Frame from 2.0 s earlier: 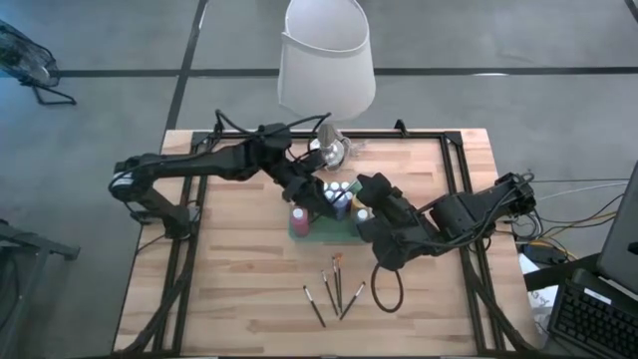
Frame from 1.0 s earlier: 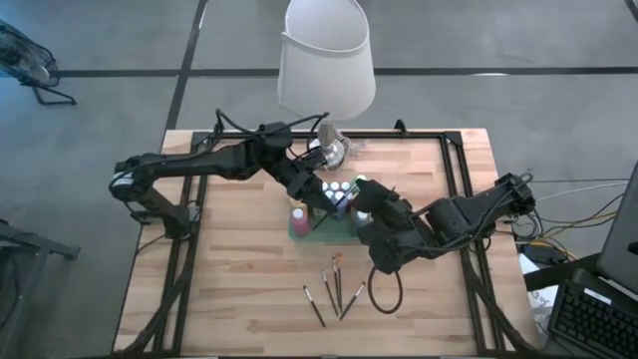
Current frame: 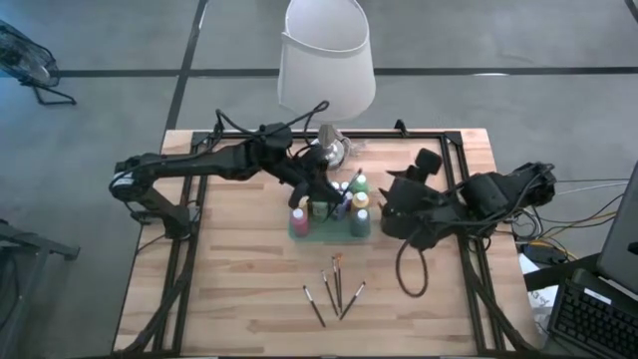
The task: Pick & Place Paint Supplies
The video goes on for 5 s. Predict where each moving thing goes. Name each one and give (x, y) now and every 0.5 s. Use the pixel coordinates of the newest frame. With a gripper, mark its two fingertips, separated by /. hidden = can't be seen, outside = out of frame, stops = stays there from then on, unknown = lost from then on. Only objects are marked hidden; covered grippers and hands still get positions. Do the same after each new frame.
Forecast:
black paintbrush: (343, 194) (347, 186) (351, 178) (353, 174) (353, 174) (353, 174) (353, 174) (377, 183) (399, 196) (402, 204) (400, 207)
robot's left gripper: (342, 200)/(342, 201) (350, 161)/(350, 162) (354, 167)/(354, 168) (355, 171)/(355, 172) (355, 171)/(355, 172) (355, 171)/(355, 172) (355, 171)/(355, 174) (340, 161)/(342, 175) (335, 159)/(336, 172) (334, 155)/(336, 168) (334, 154)/(336, 166)
robot's right gripper: (380, 187)/(387, 172) (374, 199)/(380, 186) (371, 180)/(377, 167) (362, 169)/(369, 156) (357, 164)/(361, 155) (355, 158)/(356, 155) (356, 157)/(356, 157) (376, 164)/(376, 164) (403, 184)/(404, 183) (406, 194)/(406, 194) (406, 198)/(406, 198)

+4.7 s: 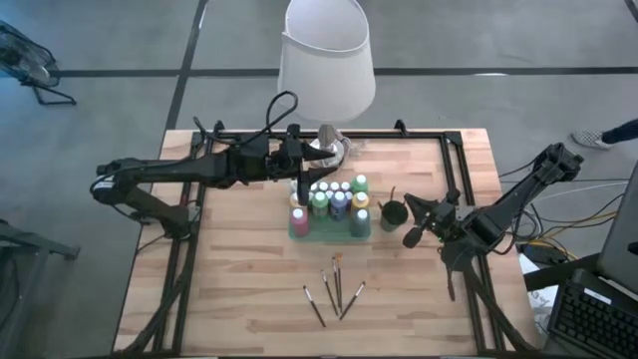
robot's left gripper: (334, 154)/(336, 167) (334, 154)/(336, 166) (334, 154)/(336, 166) (334, 155)/(336, 167) (333, 158)/(336, 170) (332, 163)/(335, 174) (331, 162)/(333, 174) (306, 161)/(307, 175) (295, 170)/(295, 184) (284, 168)/(284, 182) (285, 168)/(285, 182)
robot's right gripper: (406, 195)/(406, 195) (405, 199)/(405, 199) (403, 203)/(403, 203) (400, 209)/(402, 207) (395, 210)/(402, 202) (390, 206)/(397, 194) (372, 243)/(374, 238) (357, 278)/(363, 277) (346, 284)/(357, 286) (351, 293)/(360, 295) (347, 294)/(359, 297)

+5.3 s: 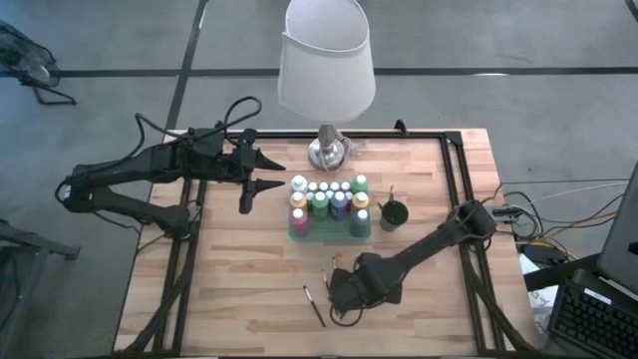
black paintbrush: (352, 300) (352, 300) (353, 301) (356, 302) (360, 304) (364, 297) (375, 269) (392, 232) (409, 195) (402, 197) (398, 197)
robot's left gripper: (285, 169)/(285, 182) (285, 169)/(285, 182) (285, 169)/(285, 182) (285, 169)/(285, 182) (285, 169)/(285, 182) (285, 169)/(285, 182) (285, 169)/(285, 182) (285, 168)/(285, 182) (289, 160)/(291, 171) (289, 151)/(293, 161) (292, 147)/(296, 157)
robot's right gripper: (356, 289)/(368, 291) (355, 287)/(365, 290) (358, 285)/(367, 288) (363, 285)/(367, 286) (365, 285)/(365, 285) (370, 279)/(370, 280) (385, 257)/(385, 257) (394, 222)/(394, 222) (409, 180)/(409, 180) (407, 181)/(407, 181) (400, 181)/(400, 181)

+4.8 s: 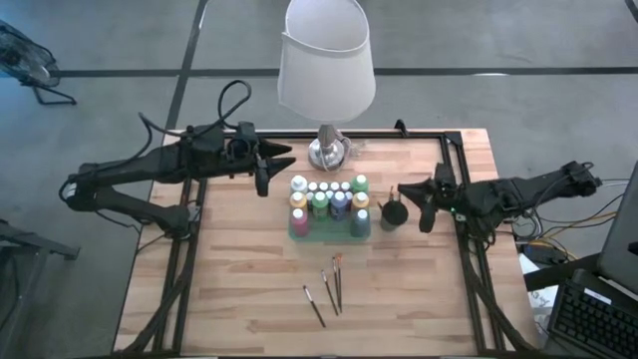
robot's left gripper: (291, 148)/(295, 158) (293, 145)/(297, 155) (291, 141)/(296, 151) (290, 138)/(295, 148) (290, 138)/(295, 148) (290, 138)/(295, 148) (290, 138)/(295, 148) (290, 139)/(296, 148) (292, 152)/(296, 160) (290, 222)/(289, 232) (302, 266)/(298, 275)
robot's right gripper: (399, 187)/(399, 187) (399, 180)/(399, 180) (395, 186)/(395, 186) (392, 190)/(392, 190) (387, 200)/(387, 200) (388, 204)/(389, 203) (386, 206)/(389, 199) (388, 191)/(392, 180) (402, 168)/(405, 158) (406, 162)/(408, 155) (406, 161)/(407, 156)

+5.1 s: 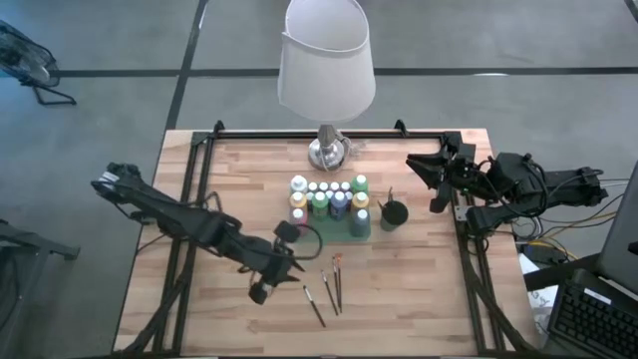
black paintbrush: (314, 306) (314, 306) (314, 306) (314, 306) (315, 306) (315, 306) (318, 302) (316, 293) (344, 246) (363, 226) (379, 222)
robot's left gripper: (304, 271)/(299, 279) (305, 290)/(299, 297) (305, 288)/(300, 294) (306, 284)/(301, 290) (306, 286)/(301, 292) (305, 288)/(302, 291) (303, 289)/(303, 290) (304, 282)/(304, 282) (332, 236)/(332, 236) (354, 192)/(353, 192) (367, 200)/(367, 200)
robot's right gripper: (406, 160)/(407, 157) (405, 162)/(406, 158) (404, 168)/(405, 159) (403, 169)/(406, 158) (403, 168)/(405, 159) (404, 167)/(405, 160) (404, 167)/(405, 161) (404, 166)/(405, 162) (404, 169)/(404, 163) (397, 200)/(394, 196) (389, 206)/(386, 201)

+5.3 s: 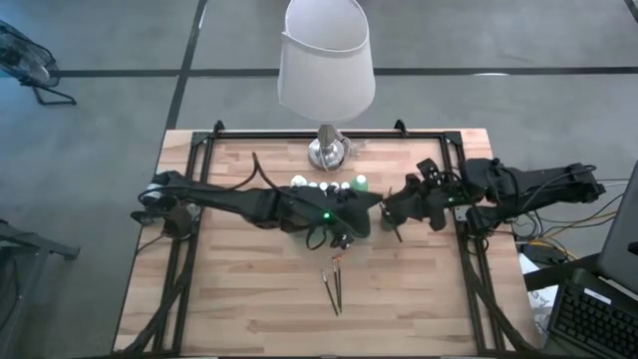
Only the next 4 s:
black paintbrush: (390, 219) (392, 221) (392, 220) (395, 214) (397, 202) (398, 196) (396, 201) (395, 205) (393, 208)
robot's left gripper: (380, 196)/(380, 196) (382, 197)/(382, 197) (382, 197)/(382, 197) (377, 188)/(375, 192) (347, 189)/(348, 196) (331, 181)/(332, 188) (325, 178)/(326, 184) stops
robot's right gripper: (385, 208)/(382, 202) (379, 206)/(378, 203) (374, 207)/(374, 207) (384, 200)/(384, 199) (390, 184)/(390, 184) (392, 178)/(392, 178) (392, 186)/(392, 186) (392, 194)/(392, 194) (390, 200)/(390, 200)

